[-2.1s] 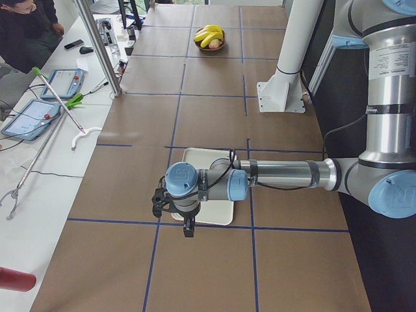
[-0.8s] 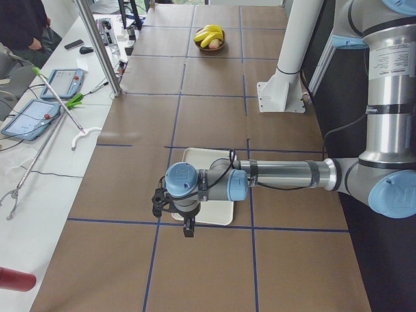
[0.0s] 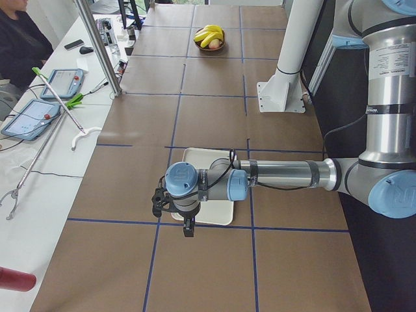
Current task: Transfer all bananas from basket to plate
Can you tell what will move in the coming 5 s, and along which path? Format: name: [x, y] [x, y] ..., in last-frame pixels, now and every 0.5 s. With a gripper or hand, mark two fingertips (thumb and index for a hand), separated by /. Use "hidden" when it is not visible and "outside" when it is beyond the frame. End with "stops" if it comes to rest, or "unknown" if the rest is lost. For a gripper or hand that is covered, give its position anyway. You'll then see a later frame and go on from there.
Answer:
hand on the left: outside [40, 47]/[44, 52] [66, 37]/[70, 40] [77, 38]/[81, 41] [80, 42]/[84, 44] [80, 42]/[83, 44] [79, 41]/[83, 43] [79, 40]/[83, 42] [72, 34]/[80, 38] [73, 36]/[81, 39] [74, 38]/[82, 41]
hand on the right: outside [46, 40]/[50, 44] [66, 30]/[70, 35] [79, 30]/[83, 35] [85, 33]/[90, 37] [85, 33]/[89, 38] [84, 33]/[89, 37] [83, 33]/[88, 37] stops
robot's left gripper: [191, 230]/[193, 206] [191, 230]/[193, 205] [193, 230]/[195, 206] [194, 231]/[195, 206] [193, 230]/[195, 206] [193, 230]/[195, 206] [193, 230]/[195, 206] [193, 230]/[194, 206] [192, 230]/[194, 205] [191, 228]/[192, 204] [184, 220]/[186, 197]
robot's right gripper: outside outside [200, 10]/[198, 6] [209, 23]/[205, 19] [214, 33]/[210, 29] [215, 35]/[211, 31] [216, 35]/[212, 32] [216, 35]/[212, 32] [216, 36]/[213, 33] [215, 34]/[213, 32] [209, 26]/[208, 25]

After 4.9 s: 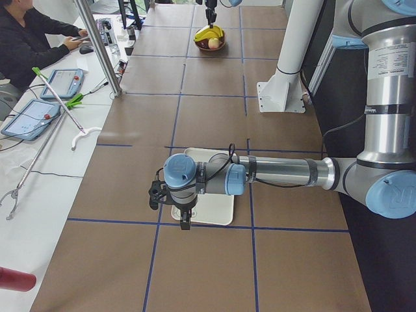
yellow banana: [209, 33] [196, 33] [195, 42] [202, 54] [206, 58] [209, 62] [211, 64] [211, 64] [209, 66] [207, 70] [205, 81]
robot's left gripper: [187, 223]/[189, 199] [174, 193]/[176, 171] [179, 145]/[177, 127] [186, 102]/[179, 84] [198, 73]/[192, 57] [208, 71]/[202, 56] [209, 73]/[203, 58] [208, 69]/[203, 58] [206, 66]/[203, 60] [203, 66]/[201, 61] [196, 79]/[194, 74]
robot's right gripper: [211, 27]/[209, 26] [198, 26]/[198, 26] [196, 39]/[196, 39] [206, 50]/[206, 51] [213, 58]/[213, 60] [215, 60]/[215, 61] [215, 61]/[215, 62] [215, 61]/[215, 62] [215, 61]/[215, 62] [215, 57]/[215, 61] [211, 53]/[211, 57]

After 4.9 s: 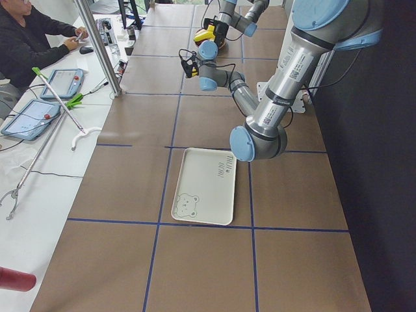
yellow banana: [205, 73] [203, 113] [200, 153] [198, 186] [197, 191] [196, 196] [195, 201] stops
robot's left gripper: [198, 74]/[196, 69] [199, 104]/[197, 99] [202, 153]/[201, 148] [190, 190]/[190, 184] [189, 194]/[189, 188] [190, 198]/[190, 188] [190, 200]/[190, 183] [190, 196]/[191, 179] stops
robot's right gripper: [212, 54]/[212, 58] [209, 49]/[209, 54] [205, 46]/[206, 50] [199, 40]/[201, 42] [198, 40]/[200, 42] [199, 41]/[201, 42] [200, 34]/[201, 35] [205, 26]/[203, 24] [209, 26]/[207, 23] [211, 29]/[208, 26] [212, 30]/[209, 26]

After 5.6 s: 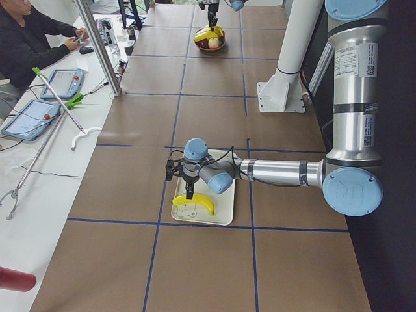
yellow banana: [209, 31] [209, 31] [209, 31] [209, 31] [209, 31] [208, 26] [206, 20] [202, 17] [191, 23] [191, 43] [193, 60]
robot's left gripper: [189, 196]/[189, 178] [188, 195]/[188, 177] [188, 194]/[188, 177] [188, 194]/[188, 177] [188, 194]/[188, 177] [188, 194]/[188, 176] [188, 194]/[188, 176] [186, 191]/[187, 173] [181, 163]/[179, 146] [186, 125]/[182, 110] [193, 91]/[187, 76]
robot's right gripper: [213, 30]/[210, 27] [212, 30]/[211, 27] [212, 30]/[210, 27] [212, 30]/[210, 27] [212, 30]/[210, 27] [212, 31]/[210, 28] [210, 26]/[208, 23] [206, 12]/[205, 11] [194, 22]/[194, 21] [189, 43]/[190, 42] [200, 62]/[200, 62]

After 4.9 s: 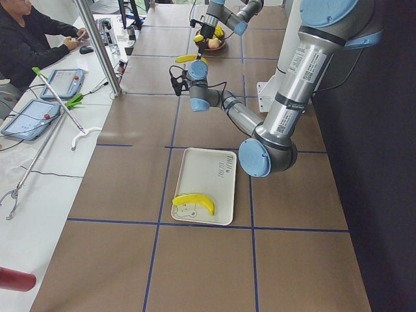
yellow banana: [192, 59] [199, 63] [204, 66] [204, 67] [205, 68] [203, 75] [193, 105] [191, 136] [195, 171] [197, 176] [200, 178]
robot's left gripper: [192, 98]/[186, 82] [196, 75]/[190, 59] [199, 74]/[193, 59] [201, 74]/[196, 60] [200, 70]/[198, 64] [197, 72]/[195, 67] [188, 98]/[186, 92] [184, 149]/[182, 144] [189, 175]/[189, 168] [193, 181]/[192, 167] [192, 178]/[191, 160]
robot's right gripper: [197, 59]/[198, 59] [206, 67]/[206, 67] [209, 68]/[209, 68] [209, 67]/[209, 67] [209, 67]/[209, 67] [210, 64]/[209, 65] [205, 52]/[205, 52] [201, 37]/[200, 36] [204, 32]/[203, 30] [207, 33]/[205, 29] [210, 31]/[208, 27]

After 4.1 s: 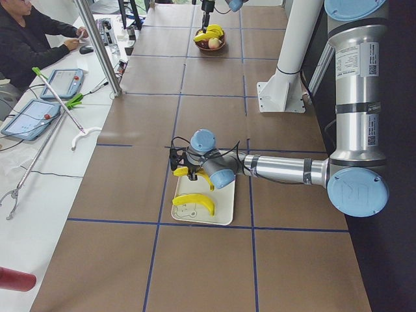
yellow banana: [195, 174] [198, 176] [200, 178] stops
yellow banana: [212, 29] [212, 29] [212, 29] [212, 29] [212, 29] [212, 29] [212, 29] [212, 29] [201, 25] [191, 20] [185, 29]
robot's left gripper: [190, 175]/[189, 169] [193, 182]/[192, 166] [192, 177]/[191, 159] [189, 172]/[188, 154] [190, 167]/[189, 149] [191, 164]/[189, 147] [191, 164]/[189, 147] [191, 164]/[189, 147] [191, 163]/[189, 145] [190, 158]/[188, 141] [186, 138]/[182, 121]
robot's right gripper: [204, 32]/[203, 30] [207, 33]/[205, 29] [211, 31]/[208, 26] [216, 24]/[214, 20] [218, 22]/[217, 19] [215, 25]/[214, 22] [215, 27]/[215, 24] [215, 28]/[214, 27] [213, 20]/[213, 19] [199, 10]/[198, 10] [186, 29]/[186, 30]

